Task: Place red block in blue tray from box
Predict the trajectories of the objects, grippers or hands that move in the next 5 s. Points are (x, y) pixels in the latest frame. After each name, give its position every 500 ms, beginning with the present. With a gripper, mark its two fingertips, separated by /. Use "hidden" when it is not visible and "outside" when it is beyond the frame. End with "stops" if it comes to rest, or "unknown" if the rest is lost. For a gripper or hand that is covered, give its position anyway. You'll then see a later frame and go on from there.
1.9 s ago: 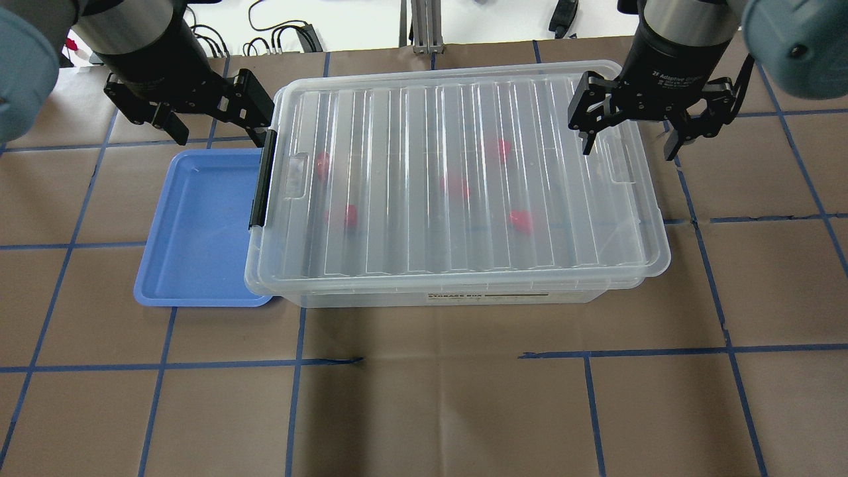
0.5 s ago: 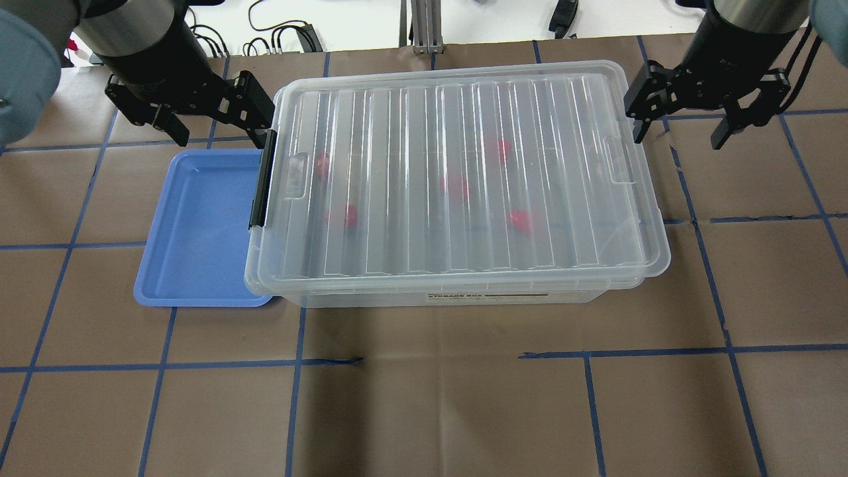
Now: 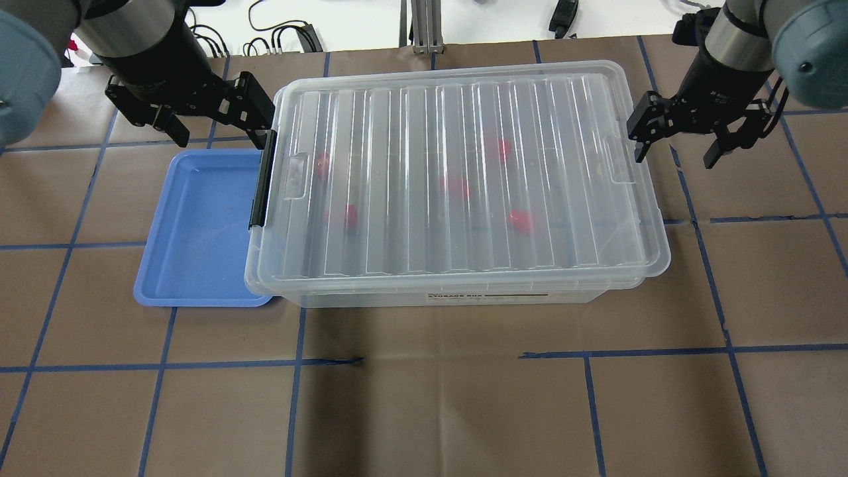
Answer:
clear plastic box lid: (457, 175) (457, 175) (467, 175) (485, 174) (517, 172) (547, 173) (571, 174) (587, 174) (597, 176) (604, 176) (609, 175)
robot's left gripper: (189, 141)/(260, 143) (189, 141)/(260, 143) (190, 141)/(261, 143) (190, 142)/(261, 143) (198, 144)/(265, 153) (223, 160)/(262, 200) (252, 160)/(254, 214) (280, 155)/(273, 204) (310, 163)/(303, 207) (328, 172)/(323, 213) (336, 183)/(331, 221)
robot's right gripper: (639, 158)/(704, 164) (633, 185)/(693, 190) (644, 193)/(704, 197) (663, 192)/(723, 192) (693, 188)/(753, 187) (722, 188)/(783, 185) (750, 187)/(812, 181) (766, 191)/(830, 185) (777, 200)/(841, 198) (790, 205)/outside (799, 195)/outside

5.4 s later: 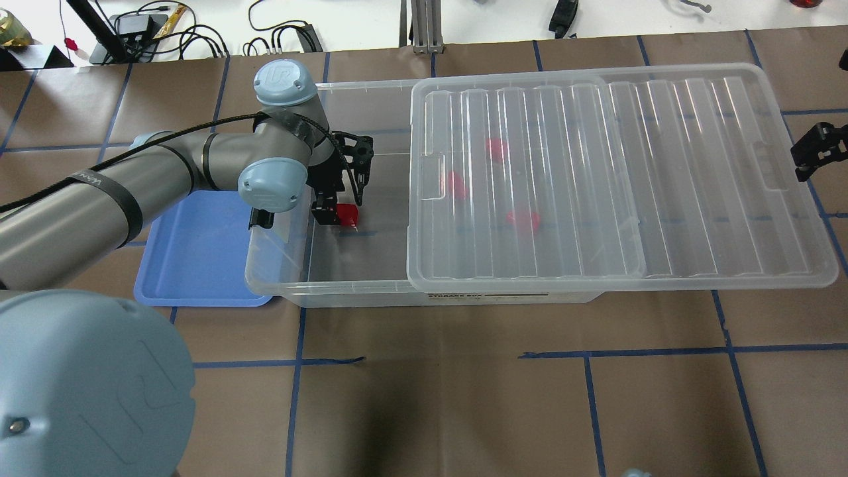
red block: (342, 216) (330, 193) (307, 180) (260, 187) (212, 195) (207, 216) (220, 237) stops
robot's left gripper: (337, 190)/(333, 222) (333, 191)/(332, 206) (296, 163)/(294, 181) (206, 154)/(203, 172) (182, 174)/(177, 190) (204, 219)/(200, 234) (215, 226)/(209, 248) (197, 186)/(186, 227) (190, 153)/(181, 200) (200, 156)/(212, 201) (185, 161)/(236, 188)
robot's right gripper: (802, 176)/outside (784, 137)/outside (684, 107)/(762, 104) (598, 112)/(673, 113) (601, 106)/(675, 106) (711, 97)/(785, 91) (816, 119)/outside (844, 163)/outside (830, 187)/outside (819, 198)/outside (815, 198)/outside

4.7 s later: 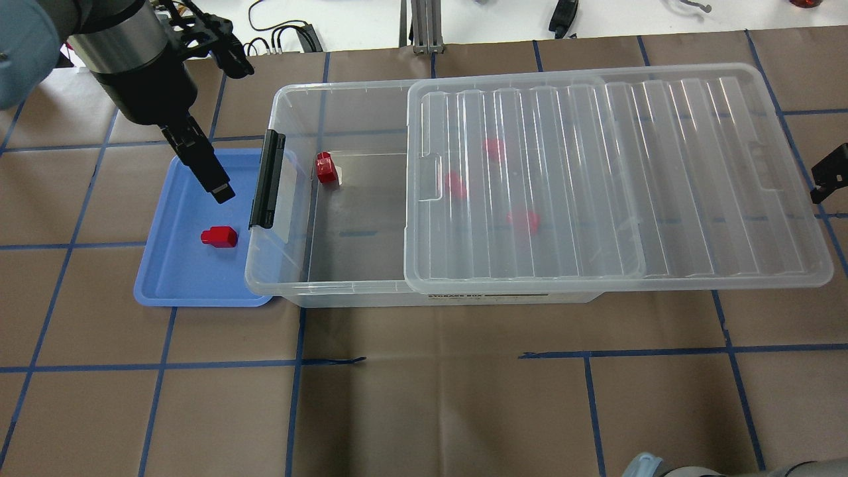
clear plastic box lid: (610, 175) (610, 175) (604, 175) (591, 175) (578, 175) (562, 178) (550, 181) (535, 180) (517, 178) (499, 176) (483, 176)
robot's left gripper: (198, 158)/(226, 197) (176, 162)/(238, 179) (167, 158)/(240, 151) (172, 165)/(244, 151) stops
robot's right gripper: (817, 198)/outside (812, 198)/outside (804, 197)/outside (790, 193)/outside (775, 195)/(838, 202) (761, 211)/(824, 221) (750, 217)/(812, 231) (734, 224)/(794, 240) (712, 218)/(772, 234) (695, 214)/(755, 228) (669, 211)/(729, 224)

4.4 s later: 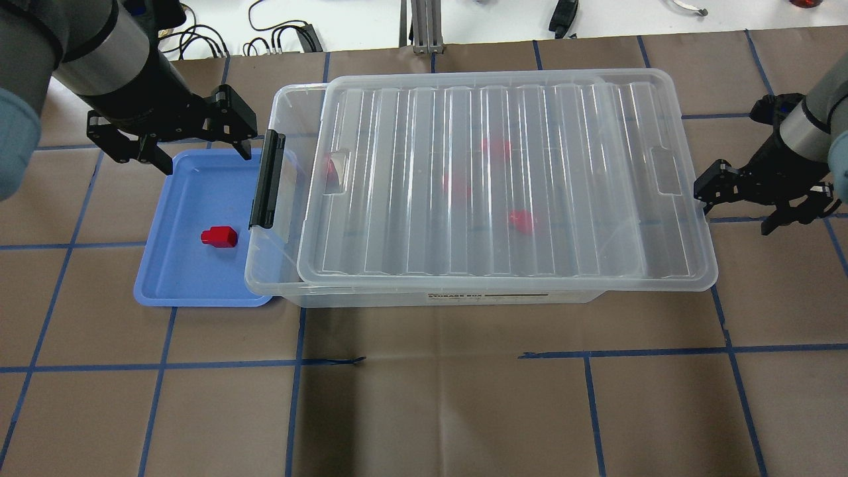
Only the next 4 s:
clear plastic box lid: (504, 176) (487, 176) (471, 176) (455, 176) stops
robot's right gripper: (700, 215)/(760, 230) (675, 212)/(735, 225) (658, 210)/(718, 221) (651, 209)/(711, 219) (669, 167)/(733, 175) (652, 114)/(725, 117) (584, 115)/(659, 112) (569, 132)/(642, 129) (569, 134)/(642, 131)

